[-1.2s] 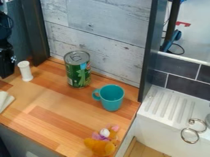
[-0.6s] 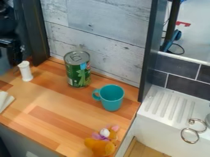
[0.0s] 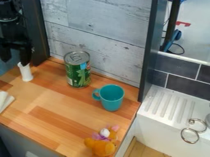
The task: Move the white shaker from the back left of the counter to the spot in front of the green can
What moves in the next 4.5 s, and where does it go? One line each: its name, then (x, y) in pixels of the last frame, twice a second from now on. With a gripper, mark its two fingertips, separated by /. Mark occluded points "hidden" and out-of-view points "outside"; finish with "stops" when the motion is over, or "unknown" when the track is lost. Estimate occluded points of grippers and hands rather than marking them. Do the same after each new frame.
white shaker: (25, 71) (25, 71) (25, 70) (25, 67) (24, 64) (42, 78) (70, 101) (79, 106) (80, 107) (80, 108)
black robot gripper: (6, 62)/(25, 66) (8, 65)/(27, 69) (11, 67)/(29, 70) (13, 65)/(29, 68) (15, 64)/(28, 66) (32, 76)/(45, 81) (62, 97)/(71, 105) (68, 97)/(78, 108) (65, 92)/(76, 105) (62, 88)/(75, 103)

